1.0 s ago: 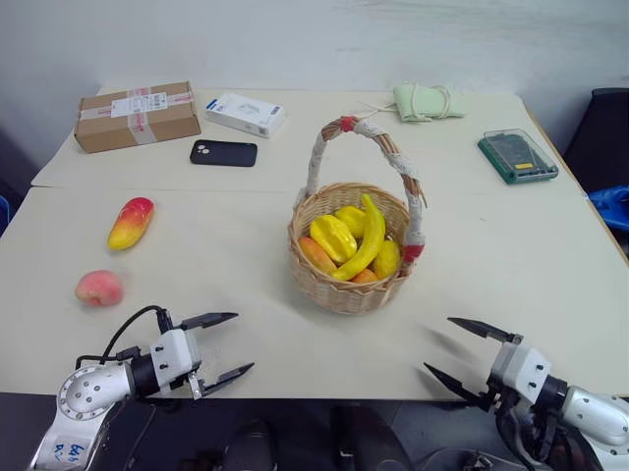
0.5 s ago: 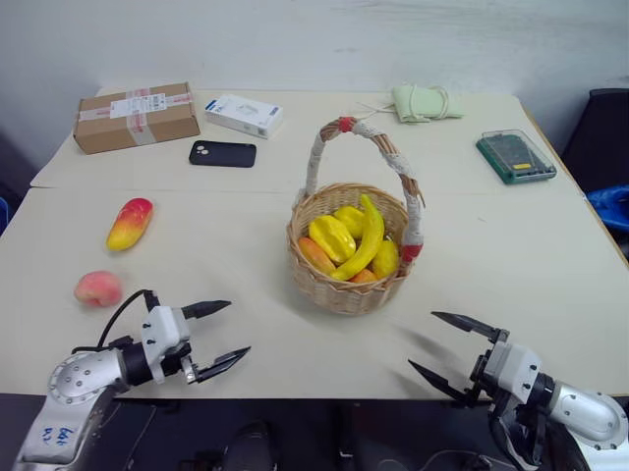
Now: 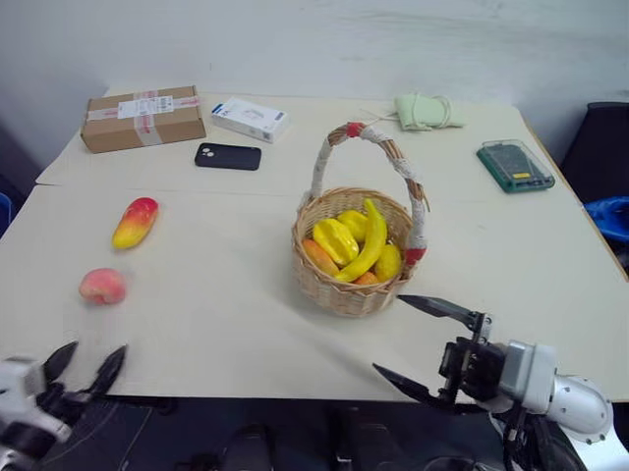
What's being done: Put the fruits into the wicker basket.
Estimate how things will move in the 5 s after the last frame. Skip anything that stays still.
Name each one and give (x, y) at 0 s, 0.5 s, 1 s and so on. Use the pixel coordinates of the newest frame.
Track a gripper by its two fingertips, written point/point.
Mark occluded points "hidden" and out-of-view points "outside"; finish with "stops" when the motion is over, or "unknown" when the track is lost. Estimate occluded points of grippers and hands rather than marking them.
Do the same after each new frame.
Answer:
pink peach: (102, 287) (103, 285) (98, 288) (229, 250) (318, 239) (329, 249) (338, 252) (341, 252) (337, 252) (341, 252) (333, 248)
red and yellow mango: (136, 223) (138, 222) (133, 224) (142, 220) (135, 223) (122, 228) (132, 224) (136, 222) (134, 223) (214, 206) (340, 213)
left gripper: (79, 341)/(127, 345) (37, 272)/(86, 275) (95, 276)/(129, 286) (230, 232)/(250, 266) (265, 209)/(286, 246) (183, 202)/(213, 234) (26, 259)/(75, 263) (67, 232)/(105, 238) (137, 220)/(154, 234) (209, 199)/(226, 229) (336, 202)/(349, 238)
right gripper: (396, 296)/(372, 364) (391, 307)/(371, 370) (394, 317)/(376, 378) (462, 273)/(420, 315) (472, 266)/(424, 308) (435, 279)/(397, 334) (391, 277)/(362, 338) (390, 274)/(361, 334) (397, 278)/(365, 332) (449, 262)/(407, 307) (474, 272)/(427, 310)

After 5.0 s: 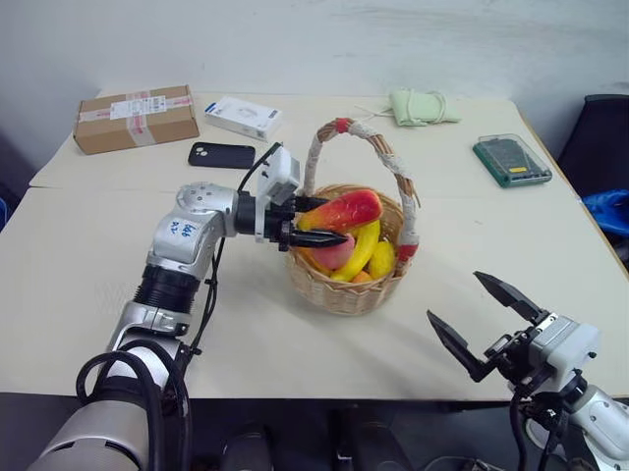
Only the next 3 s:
pink peach: (333, 248) (334, 246) (343, 247) (394, 234) (507, 241) (524, 247) (525, 248)
red and yellow mango: (340, 213) (326, 256) (336, 259) (389, 251) (504, 258) (541, 266) (544, 268)
wicker basket: (349, 237) (347, 237) (357, 238) (413, 227) (525, 237) (536, 244) (538, 245)
left gripper: (336, 202)/(349, 238) (254, 227)/(255, 274) (229, 237)/(236, 287) (261, 228)/(267, 277) (281, 220)/(284, 267) (276, 228)/(281, 273) (236, 249)/(248, 289)
right gripper: (474, 272)/(427, 310) (456, 225)/(411, 259) (393, 234)/(377, 249) (448, 230)/(439, 239) (569, 245)/(556, 252) (605, 261)/(576, 276) (627, 309)/(585, 339)

